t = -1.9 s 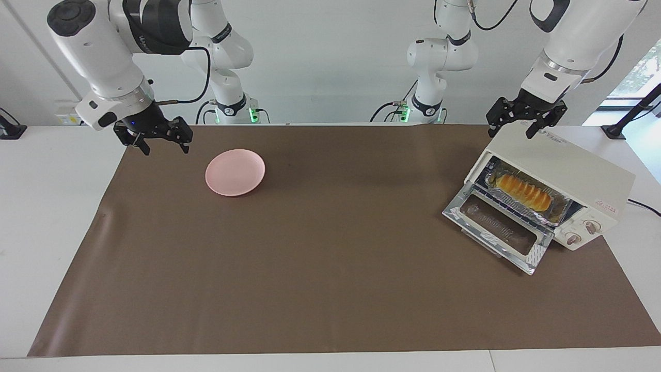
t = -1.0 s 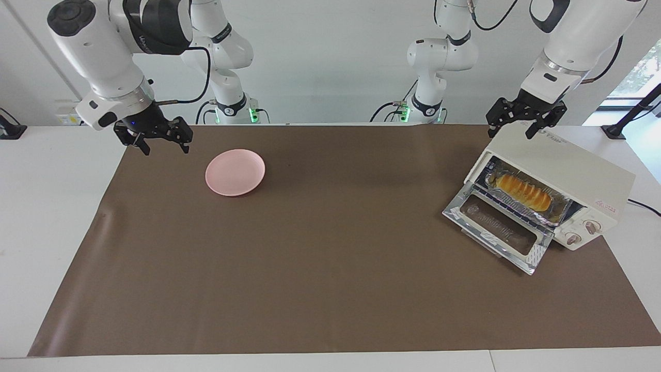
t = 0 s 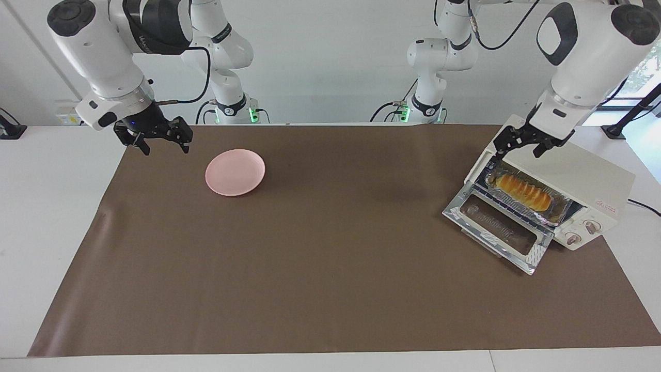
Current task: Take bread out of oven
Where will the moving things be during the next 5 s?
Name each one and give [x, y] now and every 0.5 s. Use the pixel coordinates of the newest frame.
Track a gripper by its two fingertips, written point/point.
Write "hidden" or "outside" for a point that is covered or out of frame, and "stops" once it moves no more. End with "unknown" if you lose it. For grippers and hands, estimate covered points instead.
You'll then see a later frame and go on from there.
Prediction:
robot's left gripper: [503, 176]/[536, 170] [519, 212]/[547, 196] [520, 224]/[542, 203] [515, 234]/[534, 211] [516, 236]/[533, 212] [510, 238]/[526, 215] [510, 238]/[525, 214] [509, 237]/[525, 214] [516, 229]/[533, 205] [516, 228]/[534, 204] [506, 229]/[524, 207]

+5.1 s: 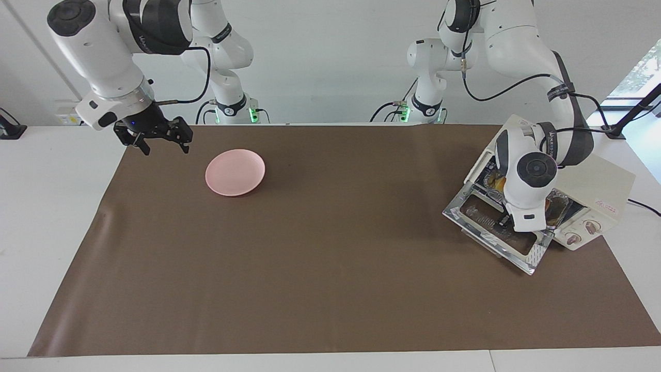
golden ridged bread: [521, 193] [515, 196] [495, 203] [450, 204] [381, 196] [341, 189] [325, 187] [315, 197] [312, 195] [315, 200] [315, 200]
aluminium foil tray: [525, 193] [522, 196] [503, 203] [457, 203] [388, 195] [346, 187] [327, 185] [316, 195] stops
robot's left gripper: [504, 227]/[522, 206] [507, 216]/[513, 209] [475, 222]/[476, 222] [406, 213]/[406, 213] [353, 200]/[353, 200] [316, 191]/[316, 191] [298, 191]/[299, 191] [295, 197]/[295, 197] [292, 199]/[293, 199] [288, 206]/[310, 203] [343, 194]/[378, 189]

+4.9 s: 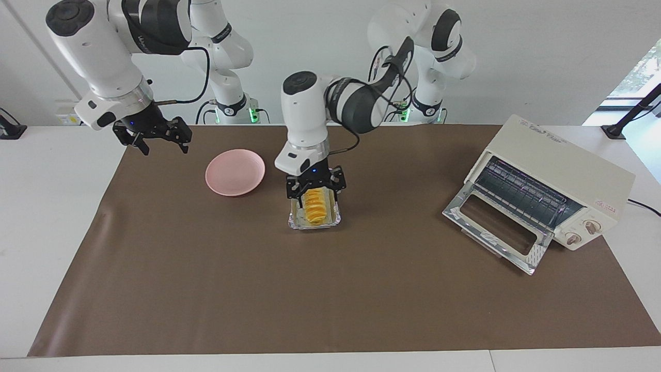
golden ridged bread: [315, 200] [315, 200] [315, 200] [315, 200] [313, 200] [291, 207] [242, 222] [223, 227] stops
aluminium foil tray: [314, 198] [314, 198] [314, 198] [314, 198] [313, 198] [291, 205] [238, 219] [219, 225] stops
robot's left gripper: [329, 198]/[363, 193] [469, 172]/[509, 169] [488, 150]/[526, 149] [479, 140]/[514, 141] [472, 139]/[508, 141] [476, 140]/[511, 143] stops
robot's right gripper: [150, 152]/[186, 150] [198, 164]/[234, 158] [252, 196]/[283, 193] [276, 197]/[303, 197] [281, 198]/[296, 198] [285, 203]/[286, 203] [216, 219]/[216, 219] [197, 223]/[197, 223] [193, 224]/[204, 223] [189, 217]/[218, 215] [209, 219]/[237, 218]

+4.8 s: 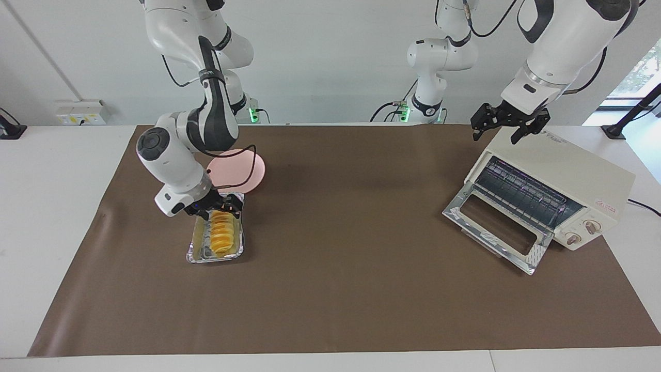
golden ridged bread: [222, 229] [222, 229] [223, 229] [223, 229] [217, 196] [223, 167] [232, 166] [235, 171] stops
robot's right gripper: [209, 218]/[237, 217] [209, 219]/[236, 218] [216, 222]/[229, 222] [221, 220]/[223, 220] [212, 183]/[214, 182] [222, 151]/[225, 151] [231, 157]/[233, 157] [233, 165]/[235, 165] [215, 161]/[239, 159] [183, 165]/[215, 164] [160, 171]/[195, 171]

